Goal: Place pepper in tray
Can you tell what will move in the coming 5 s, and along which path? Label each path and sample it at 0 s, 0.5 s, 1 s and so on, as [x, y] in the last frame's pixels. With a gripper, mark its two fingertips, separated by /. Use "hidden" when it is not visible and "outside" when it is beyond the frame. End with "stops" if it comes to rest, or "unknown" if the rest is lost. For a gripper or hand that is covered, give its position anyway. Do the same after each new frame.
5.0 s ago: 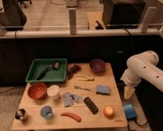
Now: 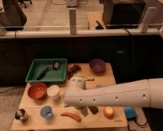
robot's right gripper: [85, 114]/[73, 98] [83, 116]/[71, 100] [81, 118]/[68, 103] [80, 118]/[67, 104] [78, 120]/[65, 106] [76, 122]/[63, 108] [75, 123]/[63, 109] [75, 124]/[63, 110] [75, 124]/[62, 110] [72, 121]/[64, 113] [71, 120]/[64, 112]

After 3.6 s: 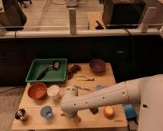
robot's right gripper: [75, 124]/[62, 110] [75, 124]/[62, 111] [71, 120]/[65, 113] [71, 119]/[64, 112] [68, 115]/[65, 111] [71, 118]/[61, 106] [72, 120]/[59, 106] [72, 119]/[59, 105] [73, 122]/[61, 107] [71, 119]/[64, 110] [70, 117]/[66, 112]

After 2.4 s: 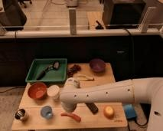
robot's right gripper: [71, 117]/[62, 107] [72, 120]/[59, 106] [72, 119]/[59, 105] [73, 122]/[60, 107] [72, 120]/[63, 109] [70, 117]/[66, 112] [68, 113]/[66, 111] [69, 116]/[64, 109] [71, 119]/[62, 106] [69, 116]/[64, 108] [72, 121]/[62, 105]

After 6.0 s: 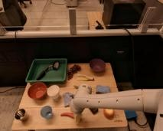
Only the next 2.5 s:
red chili pepper: [71, 116] [70, 114] [68, 112] [61, 107] [48, 97] [43, 90]
robot's right gripper: [75, 120]/[69, 105] [73, 114]/[71, 110] [72, 111]/[72, 110] [65, 104]/[64, 102] [51, 93]/[50, 92] [43, 83]/[43, 82]

